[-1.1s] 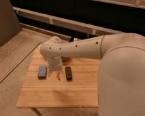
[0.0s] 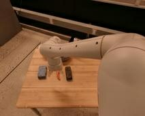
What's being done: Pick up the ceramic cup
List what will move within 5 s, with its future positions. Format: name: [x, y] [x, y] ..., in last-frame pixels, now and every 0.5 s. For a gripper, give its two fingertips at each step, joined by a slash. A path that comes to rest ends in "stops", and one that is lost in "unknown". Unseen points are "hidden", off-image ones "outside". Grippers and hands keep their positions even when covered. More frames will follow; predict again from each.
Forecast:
robot's right gripper: [51, 76]/[65, 75] [51, 76]/[65, 75] [51, 76]/[65, 75] [51, 74]/[65, 73] [57, 58]/[70, 57] [59, 50]/[72, 49] [63, 46]/[75, 44] [58, 37]/[70, 33] [48, 36]/[59, 32] [47, 44]/[57, 40] [46, 47]/[56, 43]

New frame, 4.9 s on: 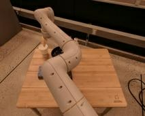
robot's right gripper: [46, 47]/[56, 43] [46, 47]/[55, 42] [44, 46]/[53, 40] [44, 48]/[53, 43] [45, 49]/[53, 43] [45, 50]/[53, 44] [46, 52]/[54, 46] [48, 50]/[52, 48] [50, 49]/[50, 49] stops

